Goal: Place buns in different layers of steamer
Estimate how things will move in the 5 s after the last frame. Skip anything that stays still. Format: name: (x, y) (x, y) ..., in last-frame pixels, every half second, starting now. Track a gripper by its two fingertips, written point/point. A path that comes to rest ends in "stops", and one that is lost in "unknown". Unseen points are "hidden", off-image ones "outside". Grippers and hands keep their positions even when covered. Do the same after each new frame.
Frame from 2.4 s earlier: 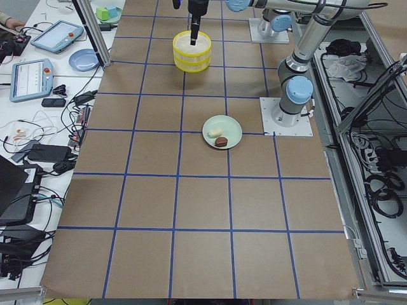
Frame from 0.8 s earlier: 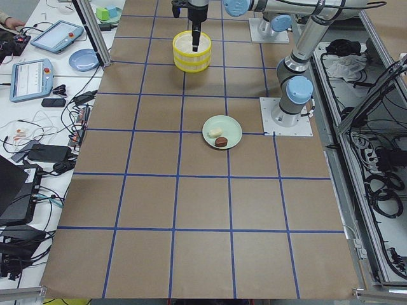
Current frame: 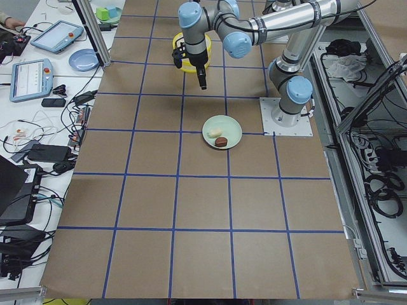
white bun: (215, 133) (215, 133) (215, 133) (215, 133) (215, 133) (212, 128) (206, 119) (201, 109) (193, 89) (186, 68) (187, 59)
robot's left gripper: (204, 88)/(202, 74) (213, 112)/(210, 97) (215, 127)/(211, 113) (215, 133)/(211, 120) (217, 134)/(214, 123) (219, 134)/(218, 129) (219, 133)/(218, 132) (202, 109)/(202, 108) (187, 80)/(186, 79) (185, 66)/(184, 65) (188, 49)/(187, 48)
robot's right gripper: (198, 12)/(199, 3) (200, 26)/(201, 18) (198, 32)/(199, 25) (198, 35)/(199, 29) (197, 38)/(198, 32) (197, 39)/(198, 34) (198, 37)/(198, 36) (194, 34)/(194, 33) (192, 24)/(192, 24) (189, 1)/(189, 0) outside

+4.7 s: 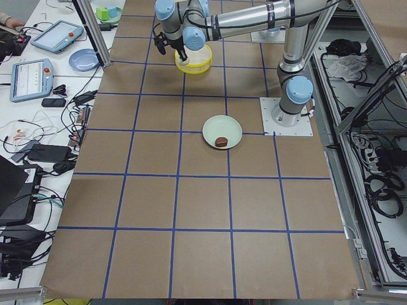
white bun: (184, 61) (188, 58) (192, 55) (193, 55) (193, 56) (193, 56) hidden hidden hidden hidden hidden
yellow steamer layer: hidden hidden (191, 1) (193, 0) hidden hidden hidden (196, 44) stops
robot's left gripper: (185, 60)/(185, 59) (189, 47)/(188, 46) (191, 48)/(191, 47) (193, 52)/(189, 42) (193, 52)/(187, 40) (185, 60)/(180, 48) (186, 82)/(184, 69) (196, 109)/(194, 95) (213, 132)/(209, 116) (219, 143)/(215, 128) (220, 147)/(216, 132)
robot's right gripper: outside outside outside outside outside (195, 5)/(195, 4) (198, 27)/(198, 26) (199, 34)/(199, 33) stops

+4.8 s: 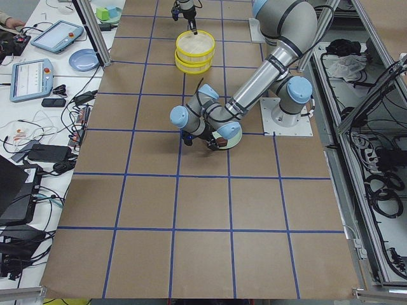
brown bun: (221, 142) (221, 142) (221, 142) (220, 140) (218, 138) (212, 122) (204, 104) (200, 88) (197, 76) (196, 69) (196, 63)
robot's left gripper: (220, 146)/(216, 131) (220, 147)/(216, 132) (221, 145)/(216, 131) (222, 142)/(219, 135) (221, 138)/(221, 136) (212, 124)/(211, 122) (203, 101)/(202, 100) (199, 86)/(198, 85) (195, 75)/(194, 74) (194, 68)/(194, 67) (195, 64)/(195, 63)

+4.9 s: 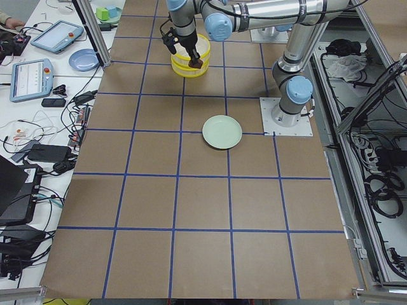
brown bun: (196, 64) (196, 63) (197, 62) (197, 62) (197, 62) (196, 61) (192, 57) (191, 53) (192, 48) (192, 43) (192, 43)
robot's left gripper: (195, 64)/(195, 63) (196, 63)/(195, 62) (196, 63)/(195, 62) (196, 63)/(196, 62) (196, 63)/(196, 62) (196, 62)/(195, 60) (192, 58)/(191, 57) (183, 45)/(183, 44) (185, 37)/(184, 36) (190, 40)/(186, 31) (189, 42)/(184, 28)
robot's right gripper: (196, 38)/(197, 38) (196, 40)/(196, 39) (196, 40)/(196, 39) (195, 40)/(196, 39) (197, 40)/(197, 39) (198, 40)/(199, 36) (194, 20)/(197, 11) outside outside stops

